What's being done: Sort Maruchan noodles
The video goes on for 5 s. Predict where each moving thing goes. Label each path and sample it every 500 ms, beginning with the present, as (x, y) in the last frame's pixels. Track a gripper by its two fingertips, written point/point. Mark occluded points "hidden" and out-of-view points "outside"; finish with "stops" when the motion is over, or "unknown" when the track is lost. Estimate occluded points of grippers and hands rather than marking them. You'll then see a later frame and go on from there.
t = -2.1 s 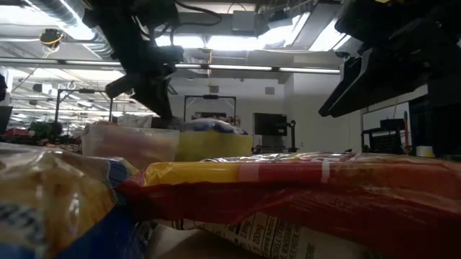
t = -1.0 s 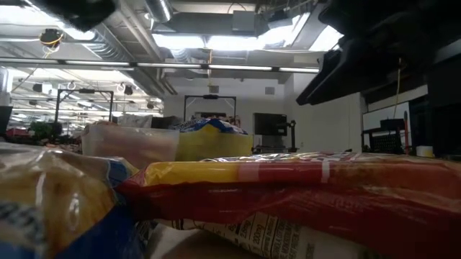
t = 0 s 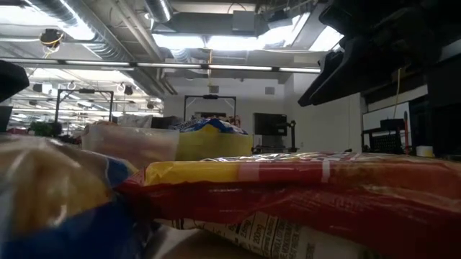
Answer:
blue soy sauce ramen packet: (47, 205) (62, 193) (78, 182) (94, 168) (120, 142) (169, 117) (185, 97) (199, 93) (205, 99) (204, 108) (205, 118)
red roast beef ramen packet: (310, 203) (329, 203) (348, 204) (364, 204) (362, 204) (357, 204) stops
robot's left gripper: outside outside outside (98, 99)/(98, 99) (156, 73)/(156, 73) (180, 53)/(180, 53) (193, 37)/(193, 37) (201, 35)/(201, 35) (206, 64)/(206, 64) (200, 80)/(200, 80) (200, 102)/(200, 102)
robot's right gripper: (310, 97)/(301, 99) (310, 97)/(301, 99) (311, 101)/(303, 103) (309, 102)/(302, 102) (309, 102)/(302, 102) (308, 102)/(301, 102) (308, 103)/(302, 102) (309, 105)/(303, 104) (310, 107)/(304, 105) (314, 112)/(307, 109) (314, 112)/(307, 109)

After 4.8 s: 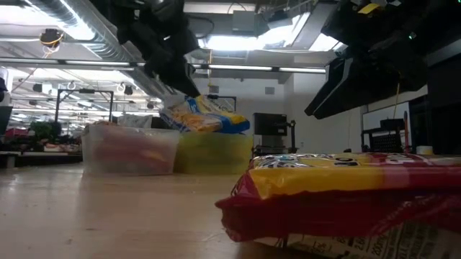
red roast beef ramen packet: (357, 204) (357, 204) (357, 204) (355, 204) (350, 202) (333, 193) (316, 184) (283, 178) (256, 176) stops
robot's left gripper: (201, 97)/(201, 97) (199, 103)/(198, 103) (219, 39)/(218, 36) outside outside outside outside outside (191, 96)/(193, 93) (178, 131)/(173, 131) (183, 140)/(178, 138)
robot's right gripper: (314, 112)/(307, 109) (315, 112)/(308, 110) (329, 109)/(313, 111) (386, 114)/(341, 124) (319, 147)/(294, 144) (284, 92)/(265, 100) (392, 148)/(329, 144) (253, 146)/(243, 141) (253, 129)/(243, 126) (261, 131)/(248, 127) (262, 132)/(249, 129)

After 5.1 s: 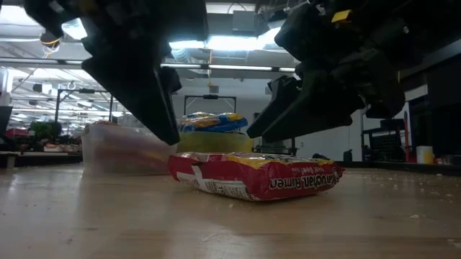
red roast beef ramen packet: (256, 176) (256, 176) (256, 176) (256, 176) (256, 176) (258, 175) (266, 170) (262, 155) (258, 140) (267, 78) (201, 53)
robot's left gripper: (177, 144)/(171, 140) (187, 133)/(183, 120) (224, 121)/(229, 114) (198, 146)/(197, 132) (182, 151)/(174, 152) (192, 181)/(187, 193) (198, 175)/(198, 182) (199, 176)/(199, 176) (208, 143)/(208, 143) (226, 74)/(226, 74) (168, 49)/(168, 49)
robot's right gripper: (262, 132)/(249, 129) (261, 131)/(249, 129) (260, 134)/(251, 132) (260, 138)/(252, 134) (261, 140)/(254, 137) (262, 141)/(255, 138) (262, 141)/(255, 138) (261, 141)/(254, 137) (288, 90)/(283, 90) (299, 68)/(296, 68) (302, 71)/(298, 71)

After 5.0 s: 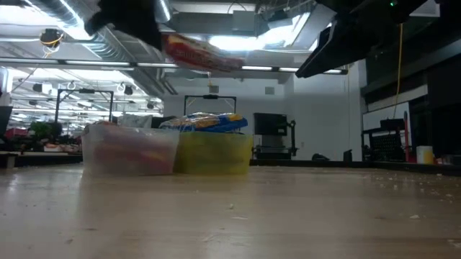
red roast beef ramen packet: (201, 53) (143, 74) (129, 68) (115, 63) (107, 60) (122, 69) (128, 83) (129, 101) (130, 113) (132, 116) (133, 117)
robot's left gripper: (168, 49)/(168, 49) (111, 63)/(111, 63) (87, 60)/(87, 60) (91, 42)/(91, 42) (112, 43)/(112, 43) (130, 52)/(130, 52) (140, 80)/(140, 80) (138, 98)/(138, 98) (135, 111)/(132, 110) (146, 114)/(140, 113) (145, 104)/(144, 106)
robot's right gripper: (302, 71)/(298, 71) (303, 71)/(299, 72) (304, 71)/(299, 72) (303, 71)/(299, 73) (301, 70)/(298, 72) (301, 70)/(298, 71) (302, 71)/(299, 73) (304, 75)/(301, 75) (304, 75)/(301, 75) (302, 72)/(299, 73) (301, 36)/(300, 34)

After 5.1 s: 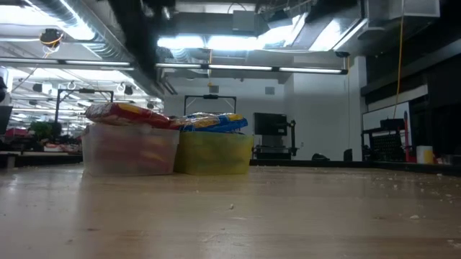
robot's left gripper: (156, 90)/(156, 87) outside (149, 17)/(143, 3) (116, 4)/outside (121, 52)/(114, 38) stops
robot's right gripper: (307, 23)/(306, 21) outside (368, 23)/(363, 39) (376, 16)/(371, 33) (362, 59)/(359, 74) (360, 67)/(355, 80) stops

